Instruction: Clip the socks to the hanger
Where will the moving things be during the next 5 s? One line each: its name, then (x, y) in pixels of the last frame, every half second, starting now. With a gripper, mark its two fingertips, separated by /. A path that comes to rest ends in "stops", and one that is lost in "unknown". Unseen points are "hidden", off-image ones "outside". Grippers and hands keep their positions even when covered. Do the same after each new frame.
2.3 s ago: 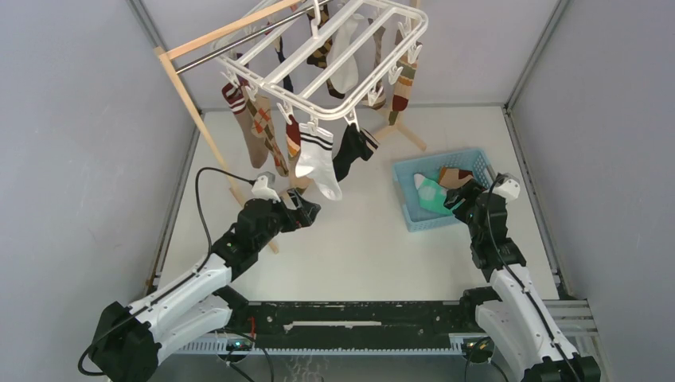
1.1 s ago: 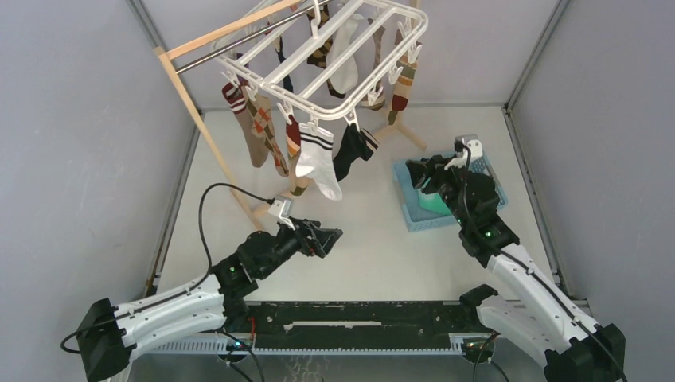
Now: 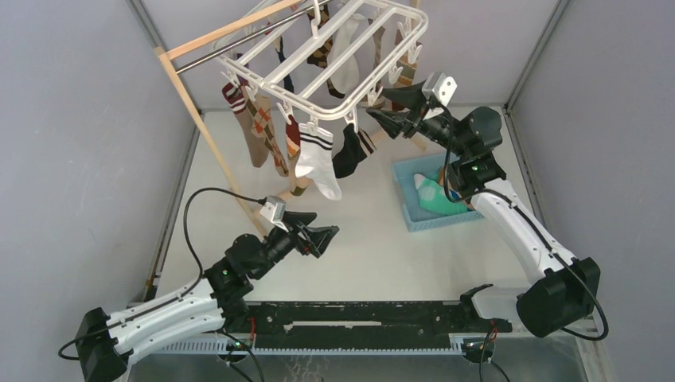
white plastic clip hanger: (322, 51) (322, 51) (322, 51) (322, 50) (322, 50) (324, 54) (326, 60) (329, 62) stops
robot's left gripper: (316, 215)/(337, 226) (314, 214)/(334, 225) (312, 212)/(333, 223) (312, 212)/(332, 223) (313, 214)/(333, 225) (320, 186)/(337, 204) (313, 154)/(331, 170) (330, 131)/(355, 146) (321, 125)/(350, 133) (294, 127)/(324, 135) (279, 150)/(297, 163)
robot's right gripper: (368, 107)/(379, 90) (366, 99)/(374, 85) (364, 101)/(371, 88) (365, 98)/(367, 94) (367, 103)/(370, 99) (357, 118)/(360, 115) (348, 128)/(351, 125) (353, 134)/(356, 131) (353, 144)/(355, 141) (347, 150)/(349, 147) (341, 149)/(343, 146)

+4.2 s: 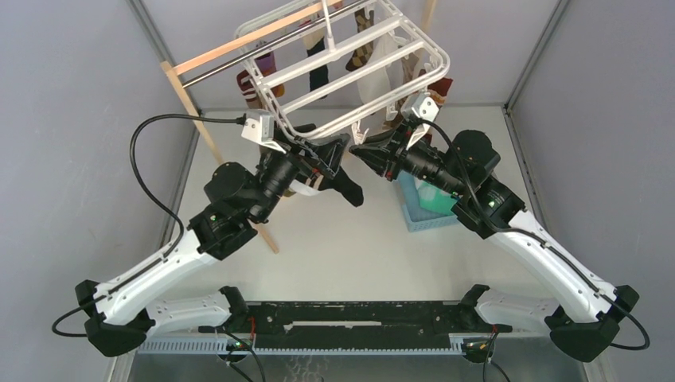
white plastic clip hanger: (337, 62) (333, 64) (329, 65) (327, 64) (322, 61) (314, 60) (313, 61) (312, 61) (306, 59) (296, 63) (304, 64)
robot's left gripper: (315, 126)/(346, 134) (264, 139)/(288, 148) (314, 146)/(335, 159) (322, 136)/(348, 147) (322, 124)/(348, 132) (324, 125)/(347, 131) (326, 134)/(340, 138) (324, 133)/(344, 140) (327, 134)/(339, 137) (331, 132)/(332, 132) (331, 127)/(332, 127)
robot's right gripper: (351, 147)/(353, 144) (344, 150)/(347, 147) (338, 150)/(340, 147) (337, 149)/(339, 145) (335, 149)/(337, 145) (329, 151)/(331, 147) (327, 152)/(329, 149) (326, 153)/(328, 149) (325, 153)/(327, 149) (325, 149)/(328, 146) (326, 170)/(334, 157)

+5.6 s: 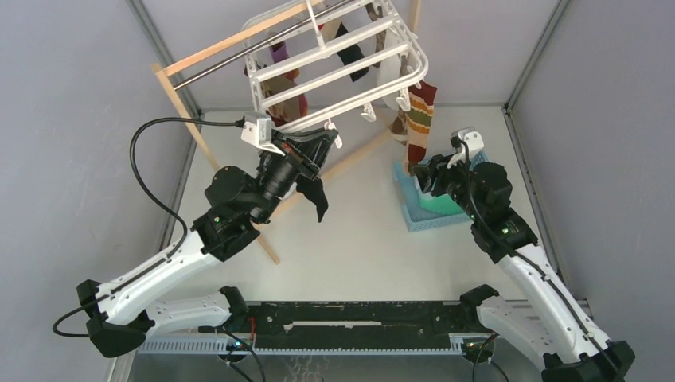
tan striped sock with maroon cuff: hidden (460, 186) (460, 186) (460, 186) (462, 182) (451, 178) (443, 176) (447, 187) (450, 193) (451, 194) (451, 187)
robot's right gripper: (413, 167)/(426, 162) (440, 173)/(452, 175) (451, 176)/(467, 183) (453, 183)/(457, 184) (459, 165)/(459, 165) (435, 158)/(435, 158) (447, 164)/(447, 164) (459, 190)/(479, 194) (446, 169)/(467, 173) (442, 182)/(453, 184) (450, 179)/(450, 179)

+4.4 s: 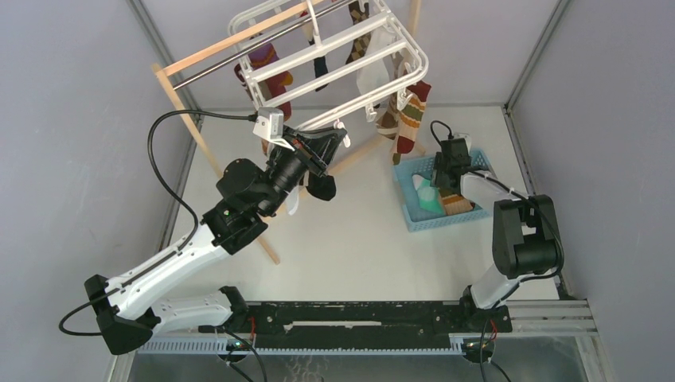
tan striped sock with maroon cuff: (451, 194) (451, 188) (450, 181) (448, 178) (438, 192) (432, 199) (432, 199) (431, 198) (431, 198) (431, 198) (430, 187)
robot's right gripper: (439, 181)/(455, 184) (449, 181)/(449, 181) (456, 164)/(456, 164) (449, 166)/(449, 166) (434, 181)/(434, 181) (417, 191)/(434, 191) (428, 189)/(428, 189) (423, 186)/(434, 185) (423, 187)/(433, 187) (425, 189)/(425, 189) (432, 170)/(432, 170)

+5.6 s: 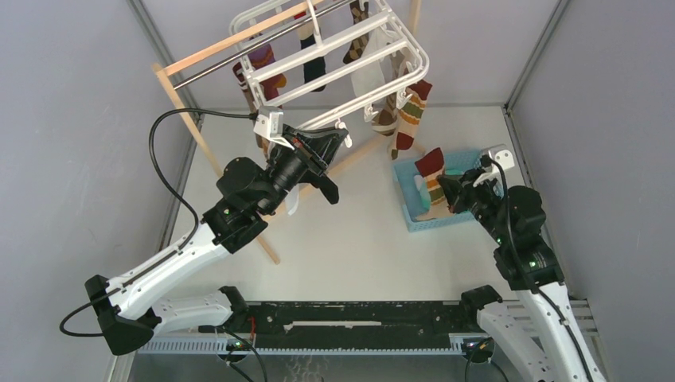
tan striped sock with maroon cuff: (433, 186) (393, 193) (374, 185) (369, 178) (364, 176) (363, 177) (364, 177) (363, 174) (362, 171) (358, 166) (355, 166)
robot's right gripper: (438, 176)/(438, 176) (393, 173)/(393, 173) (378, 162)/(378, 162) (368, 162)/(368, 162) (370, 157)/(370, 157) (365, 160)/(365, 160) (368, 159)/(368, 159) (365, 156)/(365, 156) (365, 153)/(365, 153) (361, 145)/(361, 145) (354, 146)/(354, 146)

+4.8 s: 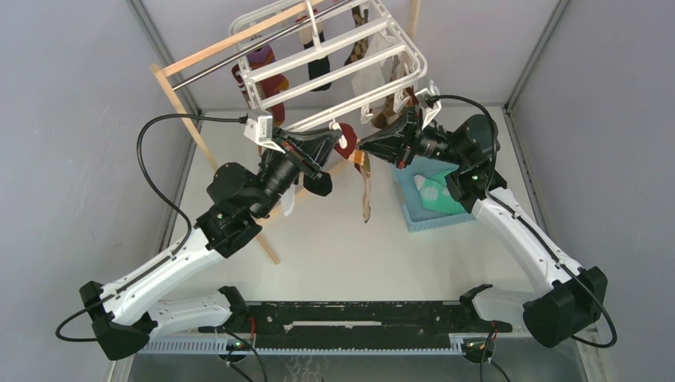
tan striped sock with maroon cuff: (356, 165) (354, 168) (348, 169) (348, 168) (349, 171) (339, 170) (328, 169) (340, 169) (337, 171) (335, 171) (332, 172)
robot's left gripper: (339, 131)/(339, 131) (338, 131)/(339, 131) (338, 130)/(338, 131) (338, 131)/(338, 131) (330, 133)/(341, 136) (320, 131)/(343, 137) (313, 130)/(337, 135) stops
robot's right gripper: (357, 143)/(357, 143) (350, 148)/(350, 148) (345, 150)/(345, 150) (344, 148)/(344, 148) (344, 148)/(344, 148) (344, 148)/(346, 140) (348, 156)/(360, 144) (346, 161)/(365, 146) (346, 145)/(365, 133) (351, 126)/(361, 121) (346, 127)/(358, 119)

